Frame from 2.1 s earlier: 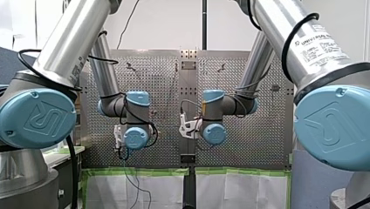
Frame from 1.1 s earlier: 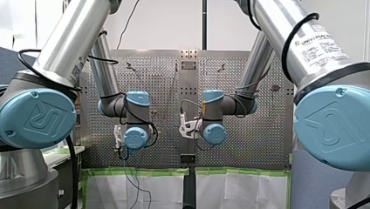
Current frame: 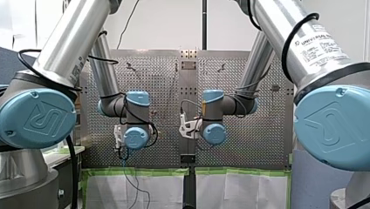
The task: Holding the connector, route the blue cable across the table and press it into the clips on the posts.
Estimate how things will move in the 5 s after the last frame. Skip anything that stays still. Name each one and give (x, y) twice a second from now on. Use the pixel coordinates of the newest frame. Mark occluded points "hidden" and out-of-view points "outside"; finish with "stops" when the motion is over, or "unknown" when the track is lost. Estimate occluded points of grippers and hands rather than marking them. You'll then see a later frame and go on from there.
blue cable with connector: (144, 165) (144, 166) (144, 167) (143, 167) (140, 163) (137, 158) (135, 152) (131, 147) (127, 143) (123, 139) (122, 136)
robot's left gripper: (151, 126) (150, 128) (150, 128) (150, 128) (148, 128) (140, 113) (131, 98) (130, 92) (124, 92) (114, 84) (116, 76)
robot's right gripper: (198, 124) (197, 139) (197, 141) (197, 141) (197, 140) (187, 115) (175, 103) (165, 93) (160, 83) (159, 78) (154, 69)

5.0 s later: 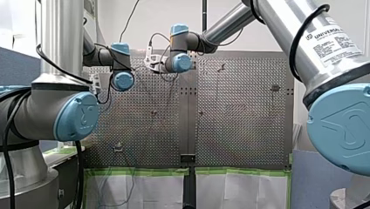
robot's left gripper: (116, 76) (115, 72) (116, 68) (116, 65) (116, 67) (118, 71) (119, 71) (119, 70) (119, 71) (117, 68) (120, 70)
robot's right gripper: (154, 69) (152, 67) (151, 62) (151, 66) (152, 64) (153, 63) (152, 58) (152, 67) (157, 69) stops

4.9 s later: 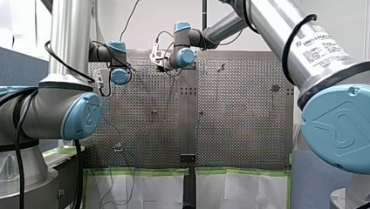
robot's left gripper: (120, 69) (117, 71) (115, 69) (113, 68) (111, 70) (111, 76) (114, 71) (118, 69) (126, 64) (131, 62) (132, 62)

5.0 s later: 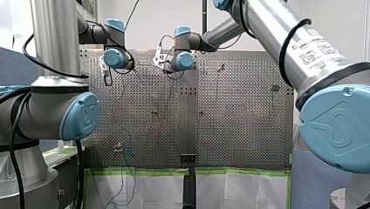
robot's left gripper: (132, 62) (137, 63) (140, 66) (139, 69) (139, 69) (137, 74) (138, 85) (138, 102) (142, 108) (143, 112) (142, 114)
robot's right gripper: (165, 69) (166, 69) (166, 69) (166, 69) (166, 69) (164, 71) (166, 83) (169, 98) (170, 104) (171, 112) (171, 110)

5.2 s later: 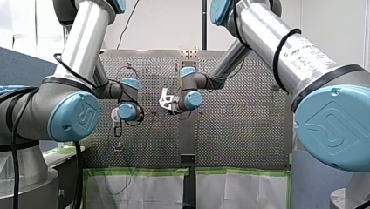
robot's left gripper: (141, 114) (141, 113) (141, 112) (140, 109) (139, 111) (140, 117) (141, 113) (140, 110) (147, 114) (159, 107) (169, 105)
robot's right gripper: (170, 111) (172, 112) (175, 112) (180, 112) (183, 112) (184, 112) (185, 112) (187, 112) stops

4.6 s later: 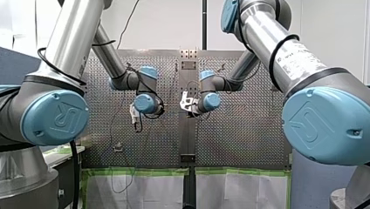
blue cable with connector: (128, 126) (128, 126) (128, 126) (128, 126) (128, 126) (128, 125) (129, 123) (131, 118) (132, 113) (133, 107) (135, 106)
robot's left gripper: (162, 107) (170, 106) (171, 111) (169, 113) (169, 114) (168, 114) (167, 108) (167, 97) (165, 81) (162, 64) (162, 56)
robot's right gripper: (190, 113) (189, 113) (190, 114) (190, 114) (189, 114) (190, 114) (190, 108) (190, 92) (192, 81) (194, 62) (197, 60)

